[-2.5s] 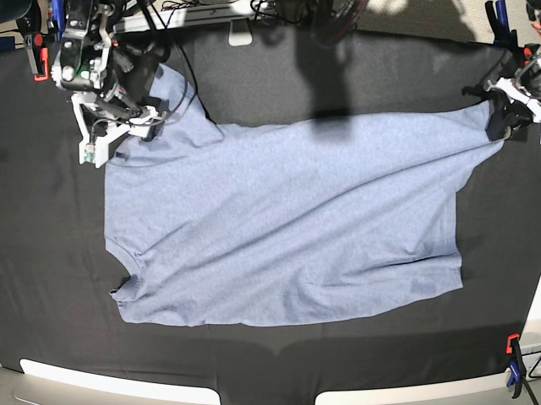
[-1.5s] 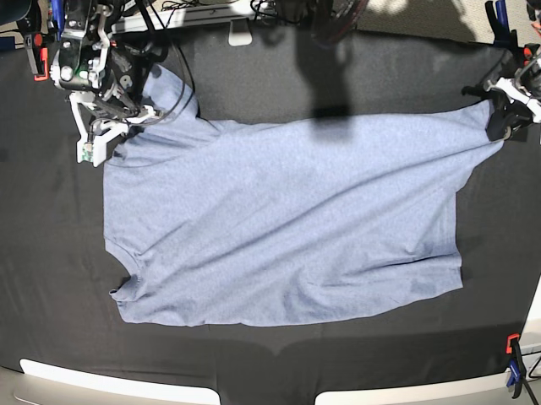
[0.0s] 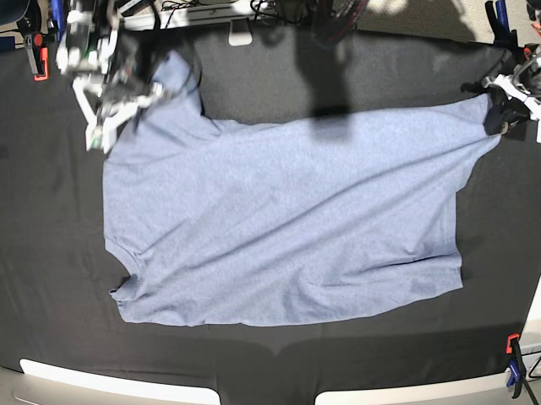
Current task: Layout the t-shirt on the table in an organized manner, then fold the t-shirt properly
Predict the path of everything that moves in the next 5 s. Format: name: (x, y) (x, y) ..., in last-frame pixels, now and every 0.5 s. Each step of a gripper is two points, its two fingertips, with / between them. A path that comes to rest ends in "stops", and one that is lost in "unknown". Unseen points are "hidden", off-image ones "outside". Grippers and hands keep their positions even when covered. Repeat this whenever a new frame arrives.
light blue t-shirt: (280, 209) (275, 203) (274, 201) (274, 202) (274, 202) (274, 202) (274, 202) (275, 201) (275, 200) (275, 199) (273, 195)
robot's left gripper: (492, 133)/(491, 133) (484, 120)/(484, 120) (486, 113)/(480, 111) (486, 112)/(479, 110) (486, 112)/(479, 110) (486, 112)/(479, 110) (485, 110)/(478, 109) (484, 95)/(471, 92) (472, 78)/(458, 77) (463, 79)/(463, 79) (476, 83)/(464, 83)
robot's right gripper: (136, 108)/(135, 108) (99, 71)/(98, 71) (86, 76)/(79, 75) (98, 108)/(72, 99) (110, 138)/(88, 127) (137, 132)/(115, 122) (162, 128)/(153, 126) (135, 121)/(134, 121) (135, 121)/(134, 121) (135, 120)/(134, 120) (128, 96)/(127, 96)

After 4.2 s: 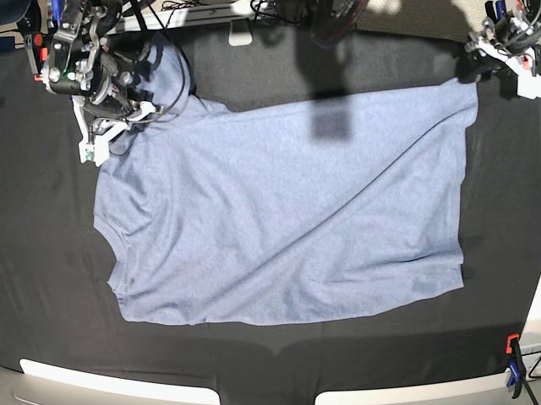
light blue t-shirt: (275, 200) (275, 199) (272, 192) (270, 187) (270, 180) (269, 189) (269, 208) (269, 215) stops
robot's left gripper: (470, 77)/(459, 77) (463, 83)/(463, 83) (481, 88)/(465, 88) (448, 59)/(447, 59) (466, 75)/(466, 75) (485, 85)/(484, 85) (481, 134)/(480, 134) (470, 175)/(469, 175) (470, 178)/(469, 178) (483, 169)/(471, 171) (466, 150)/(453, 153)
robot's right gripper: (135, 121)/(134, 121) (135, 113)/(135, 113) (128, 97)/(127, 97) (128, 96)/(127, 96) (119, 78)/(118, 78) (106, 72)/(105, 72) (99, 148)/(98, 148) (120, 191)/(119, 191) (152, 202)/(152, 202) (123, 209)/(102, 210) (102, 202)/(82, 200)

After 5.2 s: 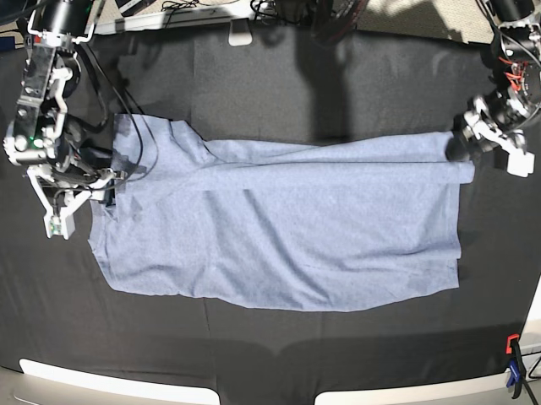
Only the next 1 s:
robot's right gripper: (103, 198)/(82, 196) (59, 155)/(35, 148) (81, 146)/(59, 139)

